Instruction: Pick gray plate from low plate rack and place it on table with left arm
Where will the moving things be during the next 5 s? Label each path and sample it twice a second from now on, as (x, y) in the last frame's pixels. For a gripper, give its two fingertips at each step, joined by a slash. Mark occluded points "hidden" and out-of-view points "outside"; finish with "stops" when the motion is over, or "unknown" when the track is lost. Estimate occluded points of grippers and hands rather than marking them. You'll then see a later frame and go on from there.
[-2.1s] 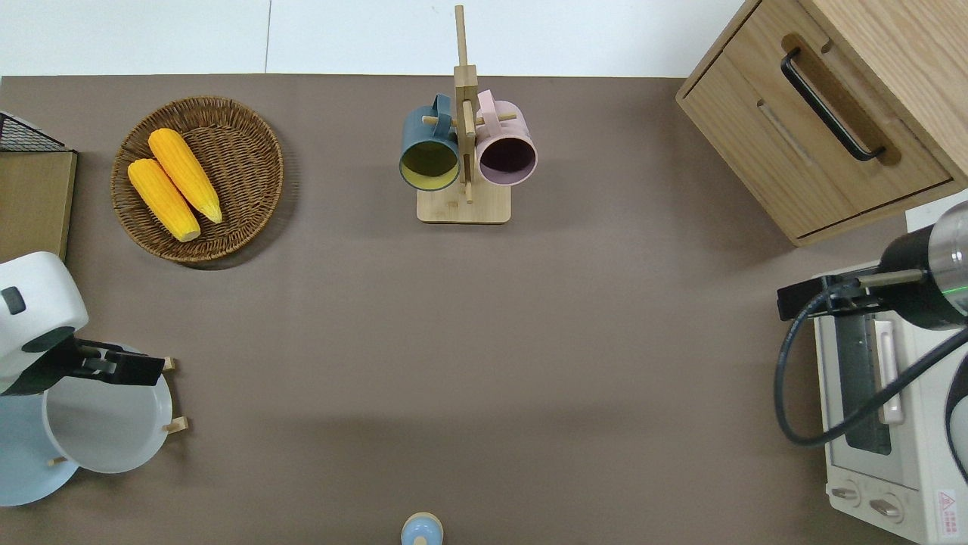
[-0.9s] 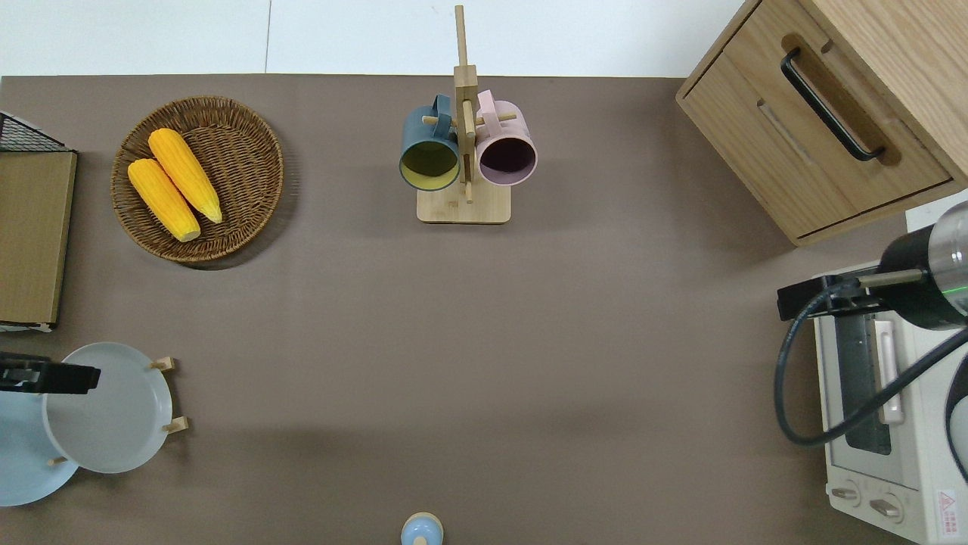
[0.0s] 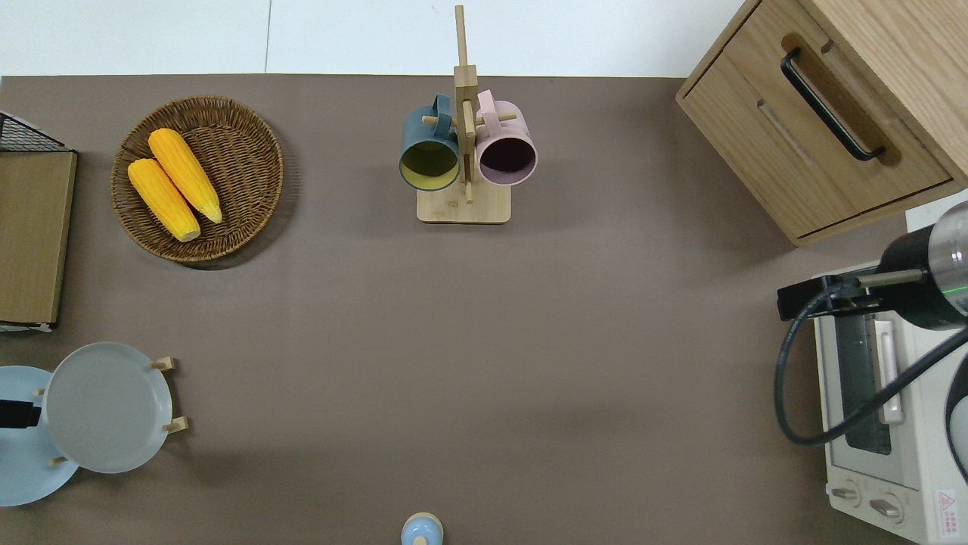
gray plate: (109, 407) (109, 407) (109, 407) (110, 407) (111, 406) (112, 406) (107, 407) (106, 406) (89, 394) (93, 396) (126, 399)
robot's left gripper: (34, 418)/outside (63, 418)/outside (84, 417)/(16, 413) (94, 415)/(27, 412) (108, 416)/(46, 413) (96, 416)/(69, 414) (86, 415)/(79, 414) (86, 414)/(78, 413) (67, 400)/(59, 400) (66, 398)/(58, 398) (97, 408)/(89, 409)

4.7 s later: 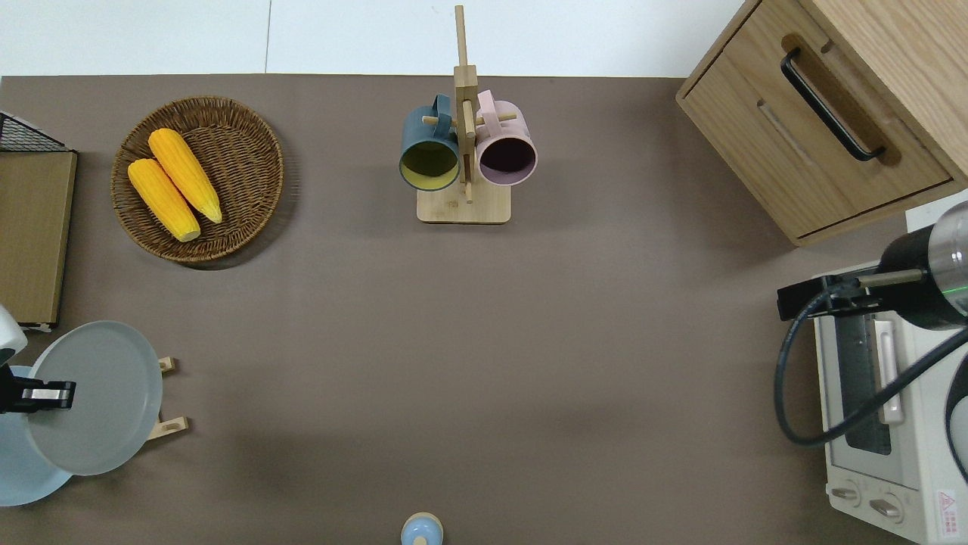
gray plate: (94, 398) (143, 399) (195, 394) (234, 395) (256, 400) (265, 401) (274, 402) (281, 403) (282, 401) (295, 397) (295, 397)
robot's left gripper: (68, 402)/(60, 402) (113, 410)/(106, 411) (169, 400)/(163, 401) (210, 401)/(205, 402) (233, 405)/(228, 405) (252, 409)/(246, 410) (258, 407)/(253, 407) (257, 406)/(252, 406) (272, 402)/(237, 404) (272, 396)/(226, 398) (252, 380)/(201, 380)

